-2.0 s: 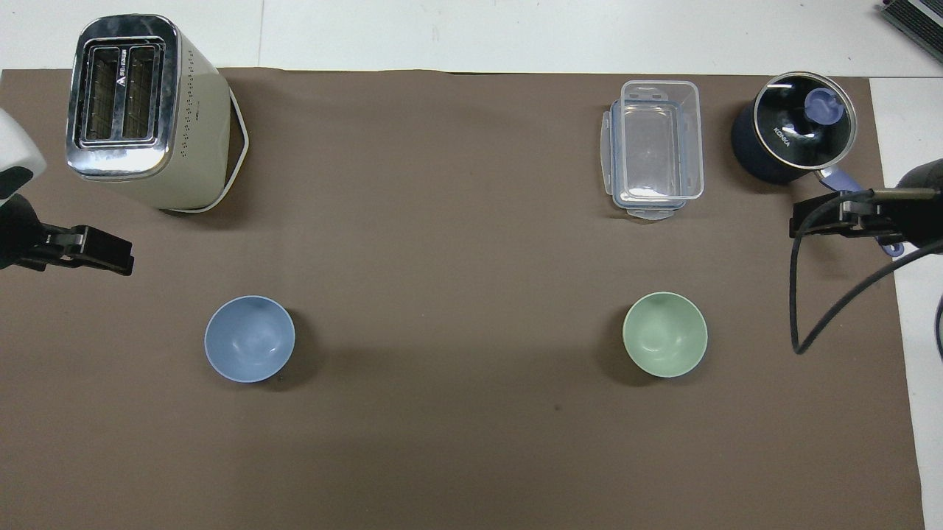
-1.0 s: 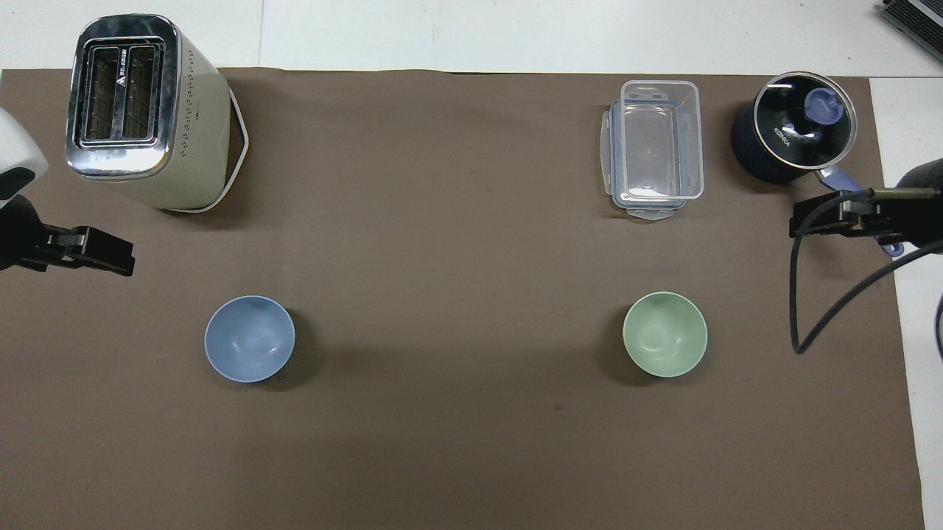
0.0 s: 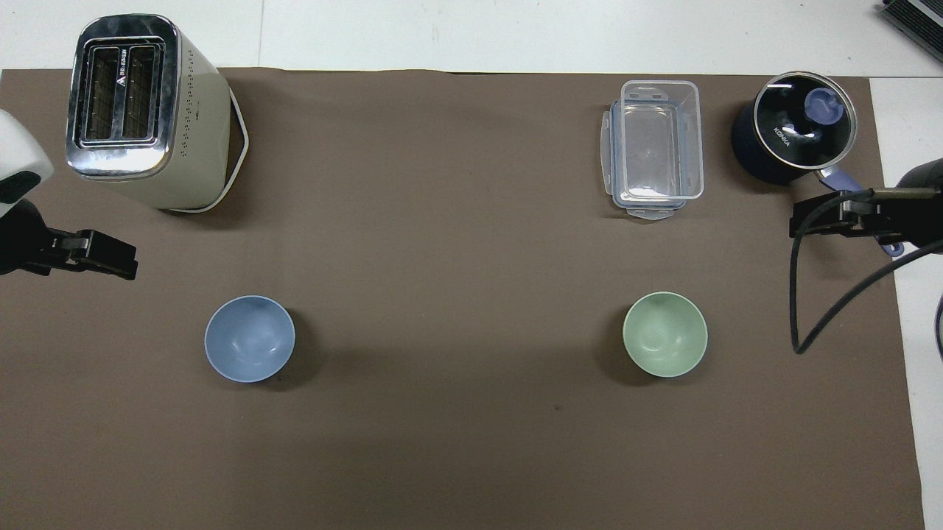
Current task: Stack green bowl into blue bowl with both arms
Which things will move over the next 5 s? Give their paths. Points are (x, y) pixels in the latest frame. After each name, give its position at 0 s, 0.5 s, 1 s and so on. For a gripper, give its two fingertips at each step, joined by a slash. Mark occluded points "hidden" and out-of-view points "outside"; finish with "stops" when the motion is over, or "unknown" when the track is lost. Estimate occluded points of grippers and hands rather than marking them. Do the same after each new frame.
blue bowl: (249, 339) (249, 339) (249, 339) (249, 339) (249, 339) (249, 339) (250, 326) (297, 320) (372, 333) (433, 361) (442, 368)
robot's left gripper: (119, 266)/(36, 263) (126, 275)/(44, 272) (160, 284)/(88, 284) (197, 303)/(135, 302) (224, 326)/(168, 325) (232, 336)/(199, 337) (217, 330)/(214, 330) (249, 316)/(246, 316) (342, 336)/(339, 337) (407, 364)/(404, 365) (403, 335)/(364, 343)
robot's right gripper: (881, 234)/(796, 227) (881, 234)/(796, 227) (881, 234)/(796, 227) (881, 234)/(796, 227) (877, 229)/(793, 223) (870, 227)/(787, 220) (852, 232)/(772, 226) (844, 230)/(766, 224) (835, 237)/(759, 231) stops

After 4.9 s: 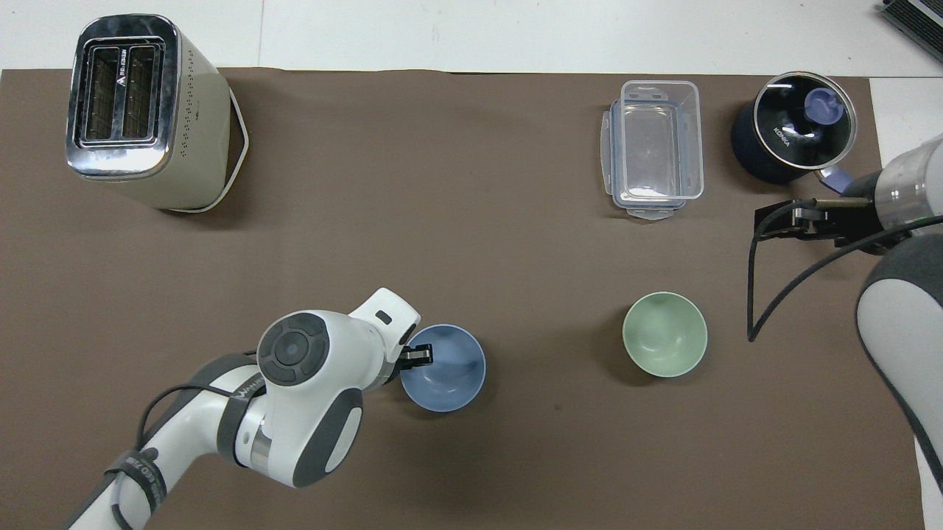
green bowl: (665, 334) (665, 334) (665, 334) (665, 334) (665, 334) (664, 334) (660, 337) (659, 340) (647, 336) (556, 330) (463, 353)
robot's left gripper: (414, 350)/(383, 354) (327, 283)/(273, 297) (204, 256)/(140, 263) (139, 253)/(59, 256) (129, 248)/(46, 252) stops
robot's right gripper: (835, 237)/(760, 231) (835, 238)/(759, 232) (795, 254)/(728, 249) (747, 288)/(689, 284) (722, 308)/(668, 306) (712, 318)/(673, 318) (696, 333)/(693, 334) (696, 338)/(693, 338) (693, 334)/(690, 334) (604, 332)/(601, 332) (501, 352)/(498, 352)

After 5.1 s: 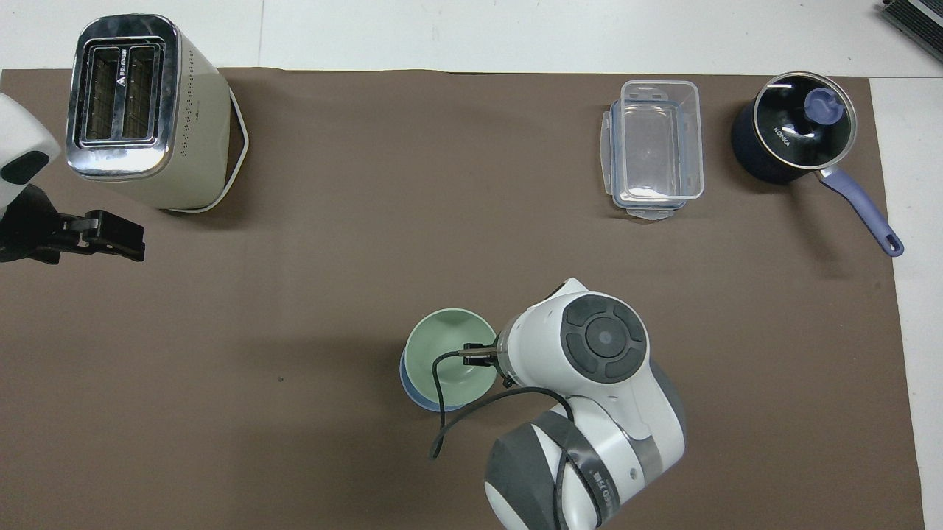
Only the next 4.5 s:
robot's right gripper: (497, 357)/(495, 357) (499, 369)/(496, 369) (484, 364)/(476, 364) (493, 357)/(449, 355) (612, 301)/(551, 290) (777, 274)/(695, 260) (784, 269)/(700, 255) (794, 265)/(710, 252) (866, 263)/(780, 249) (896, 278)/(806, 264)

